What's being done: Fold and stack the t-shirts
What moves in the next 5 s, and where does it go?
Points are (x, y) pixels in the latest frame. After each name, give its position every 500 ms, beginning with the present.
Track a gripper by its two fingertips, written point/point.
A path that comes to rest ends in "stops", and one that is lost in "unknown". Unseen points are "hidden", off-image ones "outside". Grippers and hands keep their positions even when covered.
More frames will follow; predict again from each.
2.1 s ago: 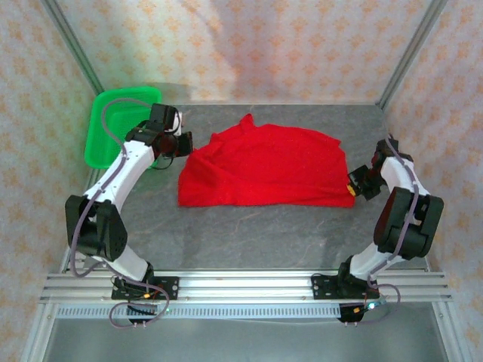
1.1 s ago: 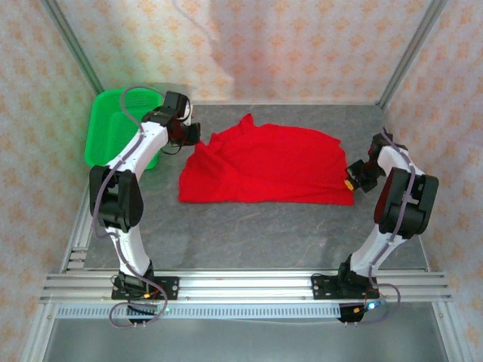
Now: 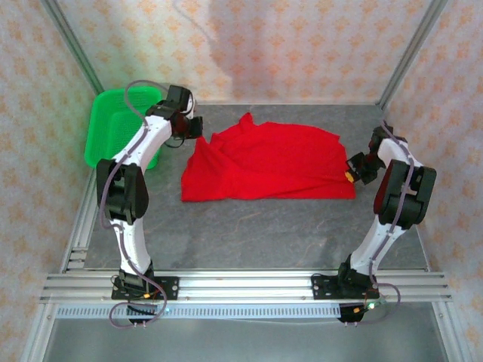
red t-shirt: (266, 161) (267, 159) (268, 159) (268, 159) (268, 159) (268, 159) (266, 160) (266, 159) (267, 160) (267, 161) (264, 175)
robot's left gripper: (197, 132)/(197, 132) (196, 122)/(196, 122) (192, 128)/(203, 126) (177, 147)/(195, 138) (186, 181)/(200, 171) (187, 183)/(197, 175) (178, 189)/(192, 178) (181, 192)/(188, 185) (189, 183)/(190, 182) (186, 177)/(186, 177) (174, 204)/(174, 204)
robot's right gripper: (349, 178)/(349, 178) (349, 170)/(350, 171) (344, 161)/(350, 170) (343, 170)/(355, 187) (337, 186)/(346, 200) (341, 193)/(346, 200) (343, 195)/(346, 199) (344, 173)/(349, 182) (342, 182)/(347, 189) (350, 189)/(350, 189) (351, 204)/(352, 204)

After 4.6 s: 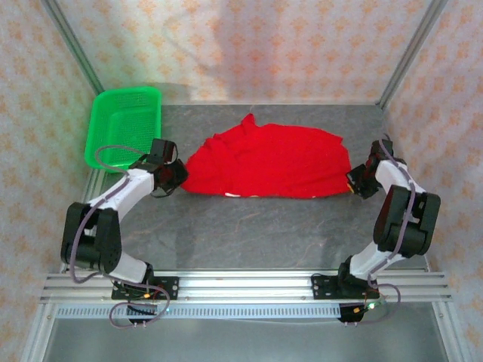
red t-shirt: (267, 161) (263, 180) (261, 190) (260, 191) (258, 192) stops
robot's left gripper: (183, 178)/(183, 178) (172, 206)/(172, 206) (165, 222)/(166, 221) (150, 191)/(165, 177) (194, 178)/(194, 178) (182, 191)/(182, 191) (176, 188)/(177, 187) (184, 183)/(184, 183) (184, 193)/(184, 192) stops
robot's right gripper: (352, 188)/(352, 188) (352, 206)/(352, 206) (350, 219)/(351, 220) (340, 193)/(351, 208) (250, 168)/(257, 173) (215, 173)/(220, 177) (205, 175)/(210, 179) (204, 174)/(209, 178) (199, 177)/(200, 177) (190, 187)/(191, 187) (196, 175)/(202, 178)

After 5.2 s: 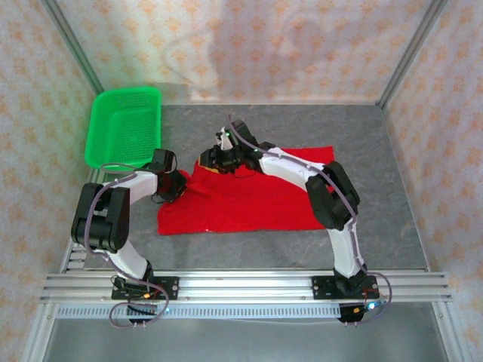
robot's right gripper: (199, 165)/(206, 168) (198, 179)/(205, 182) (192, 184)/(199, 187) (197, 186)/(197, 186) (205, 173)/(205, 173) (211, 156)/(212, 156) (197, 168)/(205, 171) (190, 173)/(198, 176) (193, 178)/(201, 180) (196, 179)/(201, 180) (205, 166)/(205, 167)

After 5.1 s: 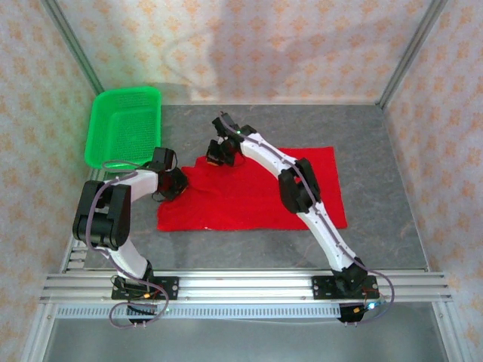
robot's left gripper: (184, 188)/(184, 188) (184, 190)/(184, 190) (178, 187)/(181, 182) (169, 183)/(172, 177) (178, 206)/(180, 203) (176, 212)/(178, 210) (176, 209)/(178, 207) stops
robot's right gripper: (209, 163)/(209, 163) (202, 165)/(211, 167) (197, 174)/(205, 175) (194, 175)/(200, 174) (201, 173)/(201, 173) (205, 169)/(205, 169) (213, 154)/(217, 156) (187, 153)/(196, 154) (191, 171)/(201, 168) (184, 169)/(194, 165) (184, 171)/(192, 167)

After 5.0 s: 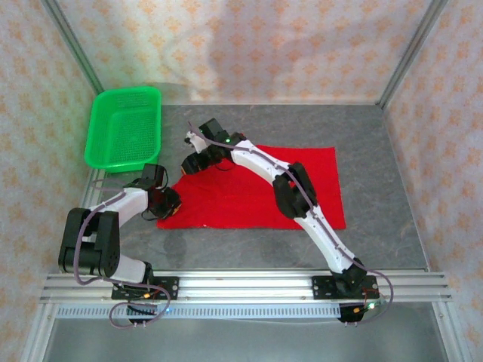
robot's left gripper: (177, 208)/(178, 206) (177, 208)/(179, 206) (177, 207)/(178, 206) (177, 208)/(178, 206) (177, 208)/(178, 206) (174, 198)/(176, 195) (181, 191)/(184, 188) (179, 200)/(181, 198) (179, 199)/(181, 196) (184, 144)/(194, 134) (210, 146)/(220, 142)
robot's right gripper: (184, 171)/(192, 166) (190, 176)/(192, 174) (197, 166)/(198, 166) (204, 159)/(204, 159) (211, 153)/(218, 153) (213, 161)/(219, 163) (208, 169)/(213, 171) (215, 174)/(215, 174) (219, 168)/(222, 169) (252, 136)/(265, 142) (294, 151)/(309, 160)

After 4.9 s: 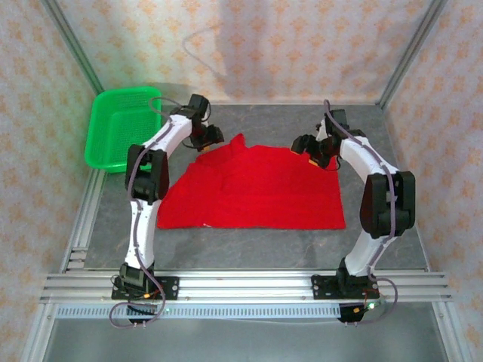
robot's left gripper: (209, 147)/(220, 142) (215, 148)/(224, 145) (215, 152)/(222, 151) (191, 157)/(197, 156) (188, 152)/(198, 150) (196, 126)/(207, 122) (198, 135)/(208, 132) (203, 135)/(206, 134) (202, 133)/(202, 133) (202, 125)/(202, 125) (204, 123)/(204, 123)
robot's right gripper: (293, 151)/(309, 160) (295, 156)/(311, 167) (303, 166)/(321, 176) (314, 173)/(330, 184) (314, 173)/(331, 184) (308, 154)/(326, 165) (306, 151)/(324, 162) (323, 154)/(341, 166) (330, 150)/(346, 161) (329, 147)/(344, 156) (332, 145)/(345, 152)

